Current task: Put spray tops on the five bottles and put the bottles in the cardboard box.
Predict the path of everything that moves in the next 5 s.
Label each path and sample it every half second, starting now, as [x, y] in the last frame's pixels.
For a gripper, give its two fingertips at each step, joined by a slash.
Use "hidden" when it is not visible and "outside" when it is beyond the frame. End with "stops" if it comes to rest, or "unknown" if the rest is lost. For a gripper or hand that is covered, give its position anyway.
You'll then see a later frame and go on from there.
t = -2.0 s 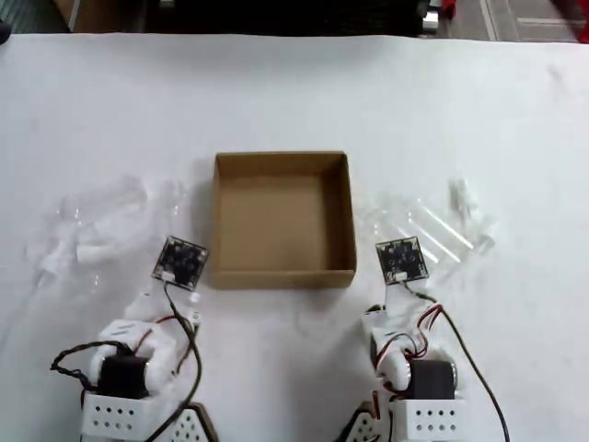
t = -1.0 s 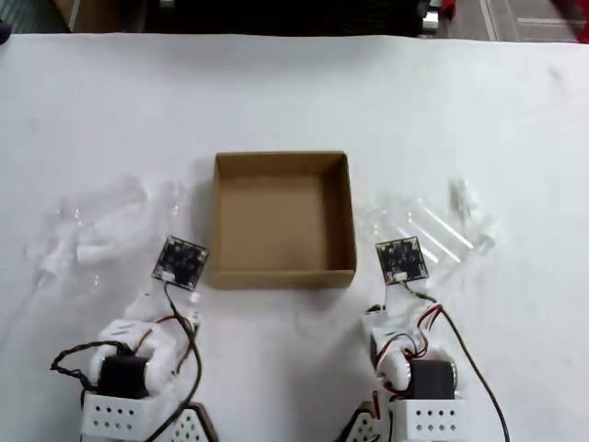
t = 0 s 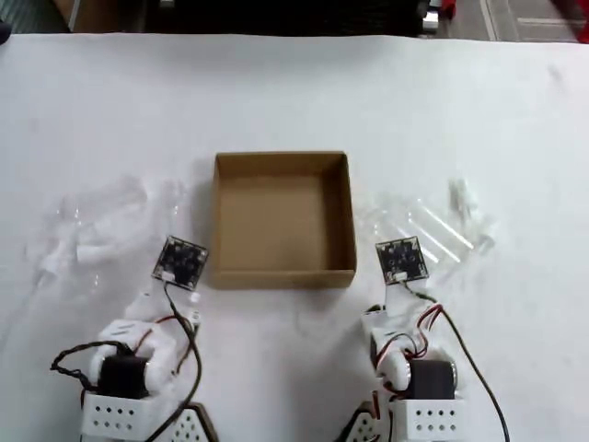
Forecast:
left gripper: [173, 274]/[179, 277] [168, 271]/[174, 274] [163, 269]/[169, 271] [110, 228]/[117, 231] [72, 226]/[80, 228] [69, 171]/[87, 170] [17, 127]/[54, 115] [5, 121]/[20, 107] [7, 126]/[25, 104] [21, 148]/[67, 116] [30, 197]/[72, 172]

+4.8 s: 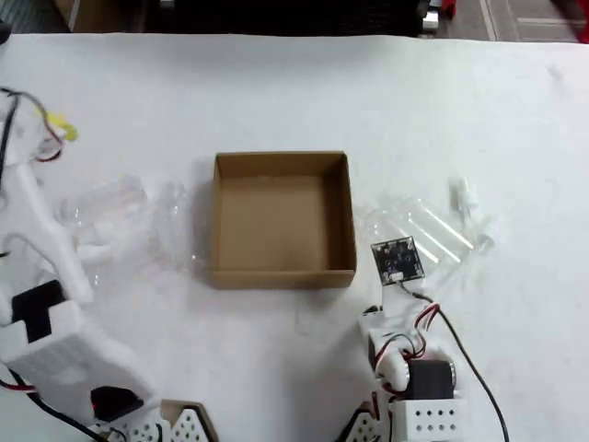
clear plastic bottle: [103, 202] [103, 202] [103, 202] [105, 203] [107, 204] [107, 201] [108, 199] [112, 200] [114, 197] [113, 192] [113, 192]
left gripper: [26, 168]/[74, 135] [29, 214]/[65, 189] [20, 219]/[50, 188] [31, 224]/[64, 192] [42, 229]/[77, 197] [49, 224]/[81, 189] [44, 218]/[72, 180] [45, 220]/[75, 186] [53, 227]/[82, 208] [51, 220]/[66, 211] [48, 209]/[64, 201]

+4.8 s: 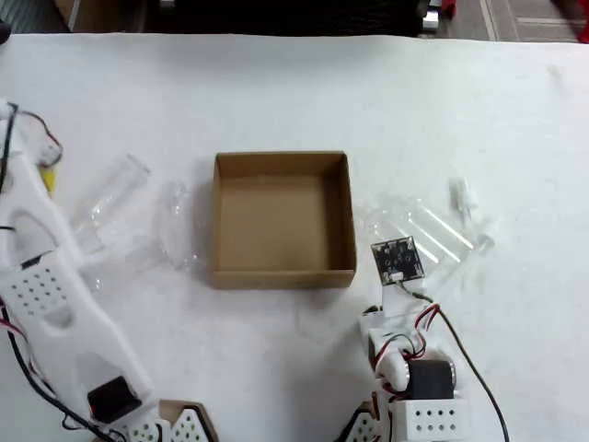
clear plastic bottle: [113, 192] [113, 192] [113, 192] [111, 191] [107, 187] [101, 160] [159, 133] [223, 125] [262, 125] [271, 145] [295, 168]
left gripper: [41, 204]/[52, 195] [58, 216]/[82, 210] [68, 221]/[94, 225] [72, 221]/[93, 232] [74, 221]/[90, 232] [66, 198]/[79, 209] [115, 167]/[128, 179] [175, 159]/[188, 172] [212, 163]/[224, 176] [227, 179]/[239, 192] [253, 200]/[265, 213]
right gripper: [387, 277]/[393, 276] [387, 277]/[393, 276] [387, 277]/[393, 276] [387, 277]/[393, 276] [387, 277]/[393, 276] [387, 276]/[394, 275] [394, 267]/[400, 266] [420, 225]/[428, 224] [448, 205]/[464, 194] [484, 211]/[499, 204] [406, 213]/[415, 209]

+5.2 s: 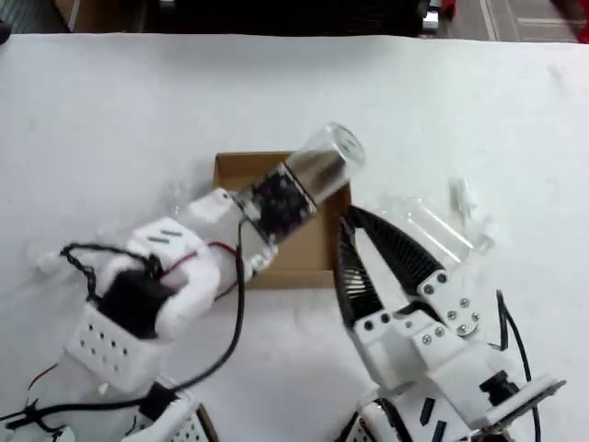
clear plastic bottle: [311, 175] [322, 180] [342, 203] [323, 209] [284, 192] [239, 161] [235, 162] [237, 165] [240, 168] stops
left gripper: [267, 207]/[279, 220] [274, 214]/[286, 228] [287, 224]/[299, 241] [292, 206]/[305, 227] [275, 172]/[291, 191] [240, 132]/[260, 139] [230, 128]/[251, 127] [233, 133]/[254, 133] [232, 139]/[265, 140] [197, 124]/[255, 126] [86, 192]/[128, 194]
right gripper: [342, 214]/[350, 206] [354, 168]/[363, 164] [360, 156]/[369, 153] [338, 172]/[346, 169] [345, 180]/[352, 178] [373, 185]/[380, 184] [370, 198]/[376, 197] stops

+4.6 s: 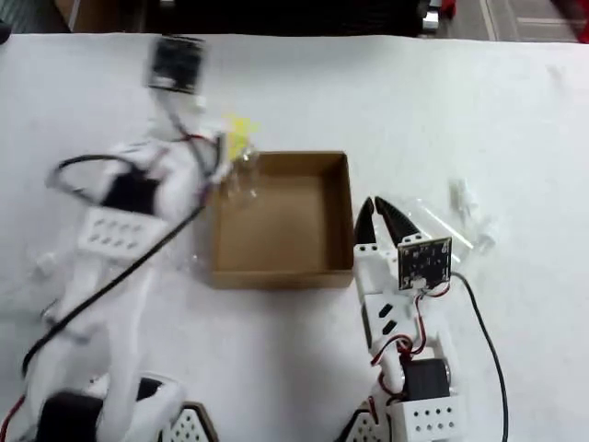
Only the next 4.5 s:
white spray top: [50, 263] hidden hidden hidden hidden hidden hidden hidden hidden [197, 35]
left gripper: [189, 120]/[250, 122] [60, 210]/[98, 212] [50, 230]/[81, 229] [41, 250]/[65, 247] [42, 259]/[62, 259] [50, 261]/[67, 266] [58, 263]/[72, 274] [62, 260]/[73, 272] [53, 155]/[63, 164] [204, 23]/[225, 32]
right gripper: [370, 197]/[376, 196] [370, 197]/[376, 196] [358, 203]/[365, 201] [347, 209]/[353, 206] [342, 212]/[349, 208] [342, 212]/[349, 208] [342, 212]/[349, 208] [342, 212]/[349, 208] [342, 212]/[349, 208] [348, 208]/[354, 205]

